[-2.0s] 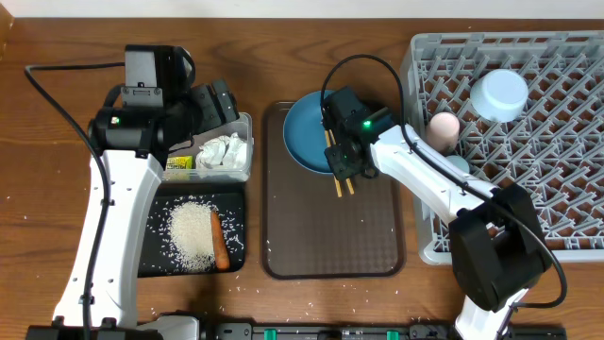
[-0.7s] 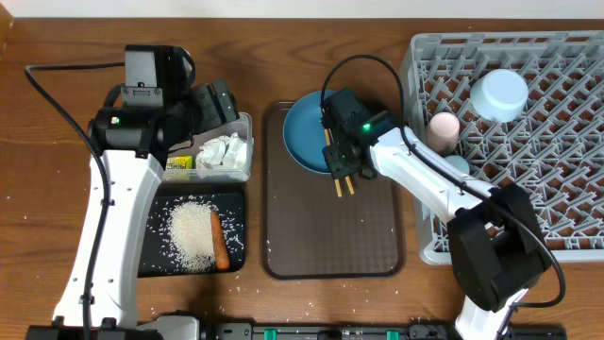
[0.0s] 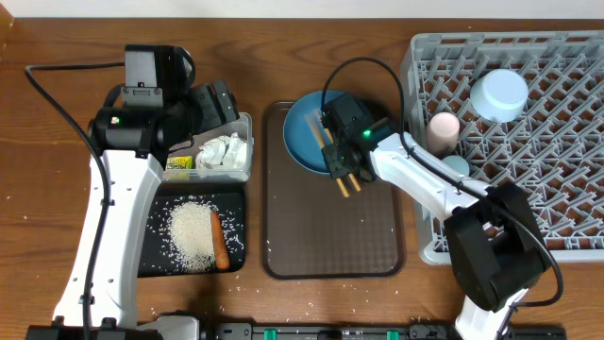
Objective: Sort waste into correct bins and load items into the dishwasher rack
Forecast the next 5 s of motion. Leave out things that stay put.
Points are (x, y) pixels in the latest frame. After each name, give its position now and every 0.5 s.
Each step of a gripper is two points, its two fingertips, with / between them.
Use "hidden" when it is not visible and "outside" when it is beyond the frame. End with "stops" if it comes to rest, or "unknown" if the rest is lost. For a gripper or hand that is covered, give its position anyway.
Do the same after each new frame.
wooden chopstick: (337, 149) (347, 143) (423, 142) (488, 149) (492, 142) (479, 154) (472, 163) stops
robot's right gripper: (340, 158)/(340, 158) (344, 156)/(344, 156) (442, 151)/(442, 151) (505, 161)/(505, 161) (495, 154)/(495, 154) (488, 150)/(493, 150) (475, 152)/(498, 148) (417, 147)/(455, 144) (364, 144)/(375, 140) (313, 151)/(327, 144) (315, 154)/(331, 147)

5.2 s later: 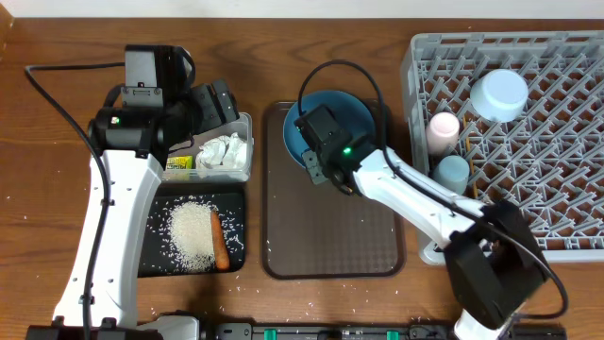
wooden chopstick: hidden hidden (331, 152) (331, 152) (331, 152) (331, 152) (344, 144) (364, 131) (400, 130) (439, 132) (479, 134)
robot's right gripper: (316, 159)/(331, 152) (322, 159)/(335, 153) (326, 159)/(337, 154) (328, 162)/(339, 158) (332, 164)/(339, 161) (335, 161)/(335, 161) (334, 161)/(334, 161) (361, 141)/(361, 141) (458, 140)/(458, 140) (497, 140)/(497, 140) (494, 141)/(494, 141)

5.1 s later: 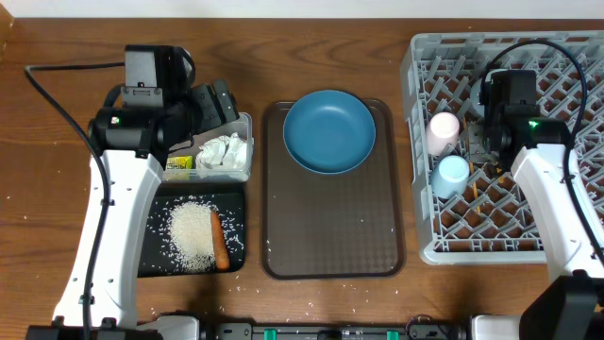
wooden chopstick: (487, 134) (486, 142) (485, 151) (485, 157) (486, 162) stops
dark blue plate: (329, 132) (329, 132) (329, 132) (329, 132) (329, 132) (329, 132) (329, 132) (329, 133) (335, 139) (342, 146) (343, 148)
robot's right gripper: (494, 142)/(494, 142) (487, 142)/(487, 142) (481, 143)/(489, 141) (473, 143)/(489, 141) (424, 141)/(440, 139) (357, 150)/(366, 146) (285, 169)/(302, 153) (290, 176)/(307, 161) (305, 177)/(309, 173) (315, 189)/(320, 185) (313, 195)/(323, 186)

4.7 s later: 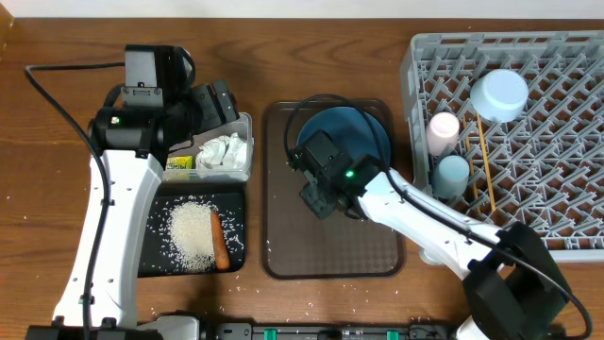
dark blue plate: (343, 148) (343, 148) (353, 155) (360, 164) (402, 160) (471, 150) (496, 142) (510, 135) (518, 146) (524, 163) (528, 176)
robot's right gripper: (314, 194)/(321, 187) (314, 193)/(325, 184) (322, 195)/(325, 192) (325, 197)/(325, 197) (341, 187)/(341, 187) (451, 156)/(451, 156) (490, 131)/(490, 131) (530, 128)/(530, 128) (593, 162)/(593, 162) outside (509, 124)/(513, 127)

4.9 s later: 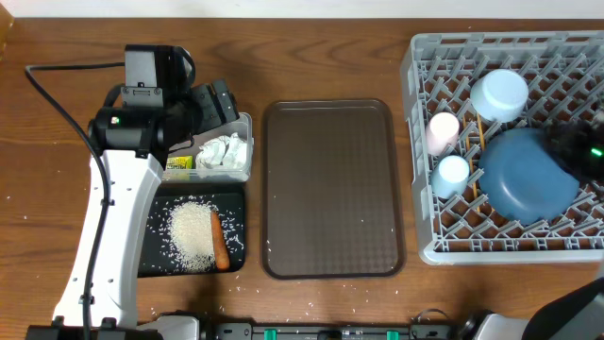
robot's right gripper: (539, 132)/(542, 135) (401, 133)/(411, 131) (344, 164)/(386, 146) (345, 164)/(387, 146) (347, 160)/(390, 141) (391, 141)/(447, 113) (442, 188)/(501, 177) (440, 190)/(493, 185) (433, 196)/(485, 191) (441, 195)/(494, 191) (441, 195)/(494, 191)

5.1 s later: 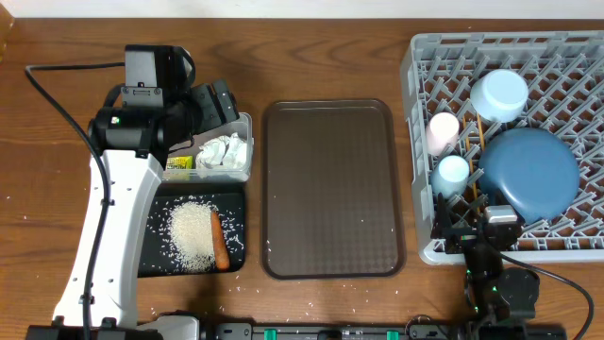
robot's left gripper: (189, 116)/(232, 99) (186, 113)/(230, 97) (153, 118)/(206, 105) (163, 198)/(213, 194) (183, 211)/(227, 207) (189, 191)/(230, 192) (189, 194)/(229, 193) (191, 190)/(238, 199) (186, 190)/(234, 198) (180, 190)/(228, 197) (180, 190)/(228, 197)

